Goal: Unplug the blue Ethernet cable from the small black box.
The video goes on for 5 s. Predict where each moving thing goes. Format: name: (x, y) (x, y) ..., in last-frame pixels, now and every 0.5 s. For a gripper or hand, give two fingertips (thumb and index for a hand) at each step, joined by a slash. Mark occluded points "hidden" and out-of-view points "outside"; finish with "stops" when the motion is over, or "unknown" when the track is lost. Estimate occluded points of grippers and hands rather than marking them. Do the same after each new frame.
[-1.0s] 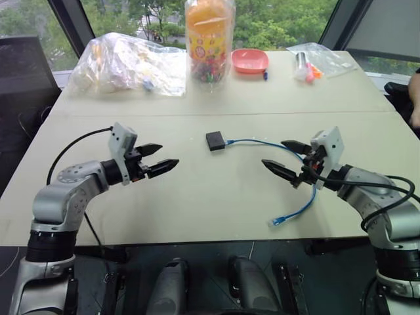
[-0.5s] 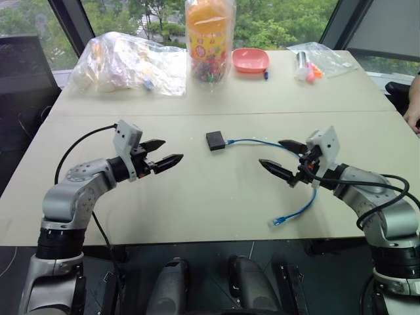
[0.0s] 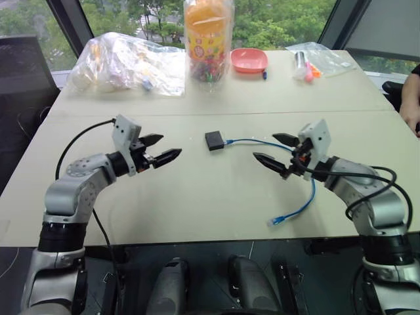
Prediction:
small black box: (215, 141) (215, 141) (214, 138) (211, 126) (216, 117) (223, 111) (211, 100) (216, 100) stops
blue Ethernet cable: (304, 163) (304, 163) (303, 164) (299, 167) (301, 163) (304, 161) (291, 157) (306, 150) (306, 146) (309, 146) (304, 146)
left gripper: (182, 150)/(164, 136) (180, 149)/(165, 130) (174, 153)/(156, 135) (179, 137)/(163, 124) (202, 120)/(193, 111) (222, 107)/(219, 102) (211, 94)/(209, 96) (215, 90)/(213, 94) stops
right gripper: (253, 154)/(272, 135) (224, 141)/(240, 127) (223, 151)/(232, 137) (225, 136)/(226, 133) (232, 128)/(233, 124) (238, 123)/(240, 117) (245, 122)/(264, 117) (230, 98)/(232, 104) (228, 98)/(230, 102) (228, 98)/(230, 102) (226, 95)/(229, 101)
human hand: (419, 123)/(419, 134) (419, 122)/(419, 134) (418, 122)/(416, 134) (417, 121)/(410, 131) stops

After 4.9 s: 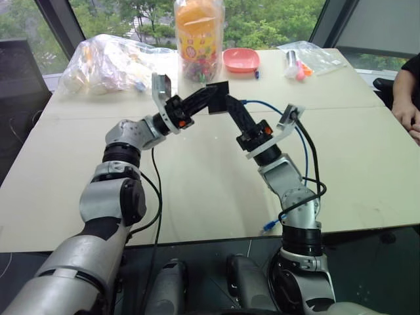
small black box: (218, 97) (217, 98) (213, 96) (213, 99) (213, 105) (217, 96) (212, 98) (212, 99) (211, 99) (178, 100) (211, 108)
blue Ethernet cable: (304, 146) (304, 146) (301, 146) (305, 146) (309, 148) (299, 147) (296, 149) (297, 148) (303, 146) (341, 154) (335, 163)
left gripper: (217, 88)/(215, 92) (215, 89)/(213, 93) (211, 86)/(209, 90) (212, 89)/(210, 93) (213, 96)/(211, 100) (215, 86)/(213, 90) (211, 89)/(209, 93) (212, 90)/(210, 94) (210, 89)/(208, 93) (176, 91)/(175, 95) (211, 104)/(207, 102)
right gripper: (226, 95)/(229, 101) (226, 94)/(228, 100) (228, 97)/(229, 101) (228, 99)/(230, 104) (228, 106)/(230, 110) (231, 102)/(232, 106) (225, 102)/(227, 105) (222, 99)/(224, 103) (223, 97)/(225, 101) (274, 99)/(275, 103) (271, 110)/(277, 111)

